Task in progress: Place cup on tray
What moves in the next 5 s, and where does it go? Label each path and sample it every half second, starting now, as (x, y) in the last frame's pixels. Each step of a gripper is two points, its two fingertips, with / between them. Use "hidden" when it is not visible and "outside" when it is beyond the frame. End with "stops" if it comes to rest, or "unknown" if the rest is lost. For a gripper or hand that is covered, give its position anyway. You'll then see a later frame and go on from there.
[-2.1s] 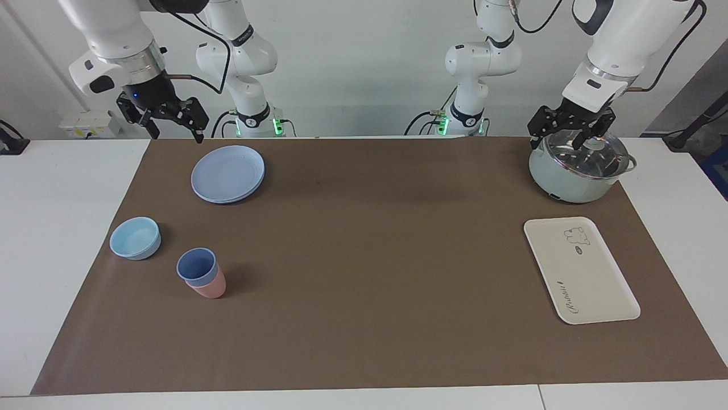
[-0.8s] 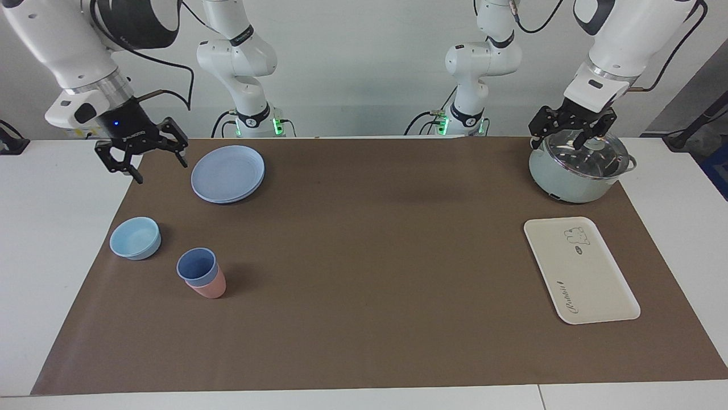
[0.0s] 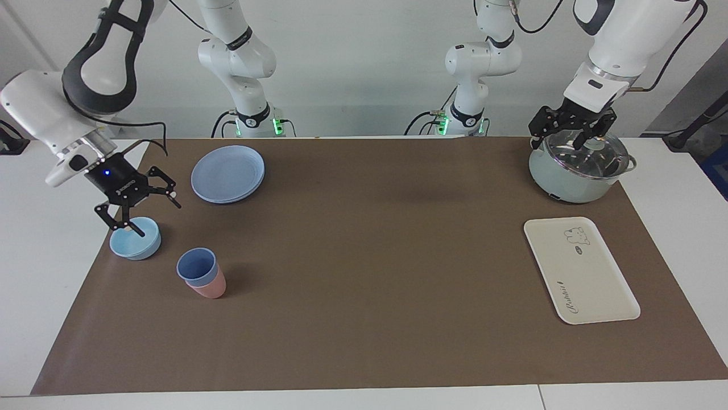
blue cup: (200, 270) (200, 270) (200, 270) (200, 272) (203, 272) (205, 275) (208, 259) (249, 226) (314, 191) (330, 182) (331, 181)
pink cup: (205, 277) (205, 277) (205, 277) (206, 279) (208, 279) (208, 281) (208, 265) (245, 231) (303, 195) (316, 187) (317, 186)
robot's left gripper: (537, 146)/(575, 146) (537, 146)/(575, 147) (537, 146)/(575, 146) (537, 146)/(576, 147) (537, 146)/(576, 147) (530, 146)/(569, 147) (527, 146)/(566, 147) (491, 162)/(522, 163) (430, 177)/(450, 179) (377, 180)/(395, 181) (354, 176)/(372, 177)
robot's right gripper: (155, 254)/(186, 227) (166, 272)/(194, 244) (181, 284)/(208, 257) (189, 292)/(217, 265) (195, 294)/(223, 267) (203, 296)/(228, 272) (198, 288)/(226, 262) (239, 244)/(265, 218) (305, 210)/(328, 187) (321, 202)/(339, 180) (319, 202)/(338, 180)

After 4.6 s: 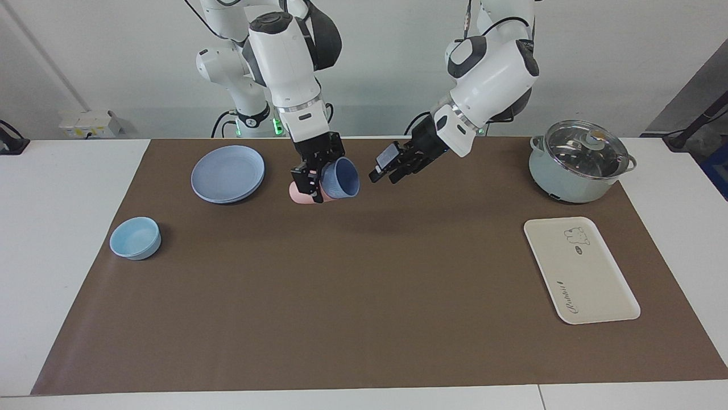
blue cup: (331, 181) (331, 181) (332, 182) (333, 182) (363, 182) (489, 200) (552, 211) (596, 222) (601, 243) (597, 257) (597, 260)
pink cup: (316, 187) (317, 186) (317, 186) (317, 187) (310, 189) (295, 198) (252, 223) (217, 260) (210, 272) stops
robot's left gripper: (373, 178)/(391, 179) (351, 176)/(369, 178) (352, 184)/(356, 185) (354, 184)/(355, 184) (408, 182)/(409, 182) (518, 199)/(519, 199) (593, 209)/(594, 209) (623, 213)/(624, 213) (623, 245)/(625, 244) (618, 254)/(619, 254) (613, 255)/(625, 254)
robot's right gripper: (320, 202)/(338, 180) (320, 202)/(338, 180) (321, 202)/(340, 180) (320, 203)/(340, 181) (320, 203)/(339, 182) (290, 216)/(316, 194) (228, 252)/(258, 227) (212, 282)/(240, 257) (204, 290)/(228, 265) stops

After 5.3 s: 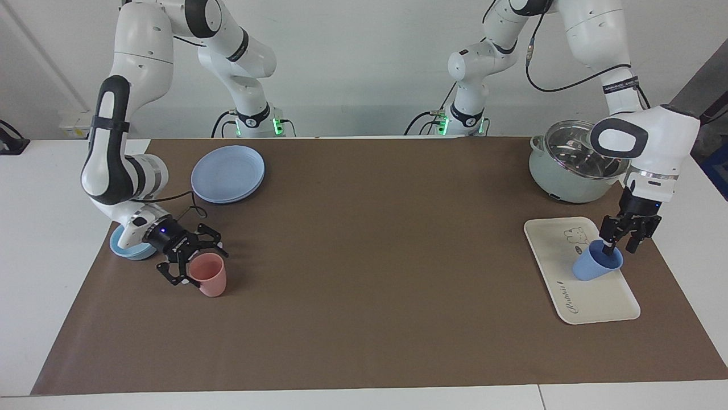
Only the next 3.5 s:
robot's left gripper: (607, 253)/(631, 250) (609, 233)/(631, 234) (598, 211)/(627, 209) (570, 188)/(604, 188) (570, 164)/(604, 163) (566, 156)/(599, 156) (558, 155)/(598, 155) (557, 155)/(596, 155)
robot's right gripper: (200, 286)/(227, 257) (181, 263)/(209, 234) (154, 241)/(187, 213) (189, 225)/(228, 208) (194, 188)/(236, 183) (152, 139)/(196, 139) (147, 132)/(191, 132) (150, 134)/(193, 133)

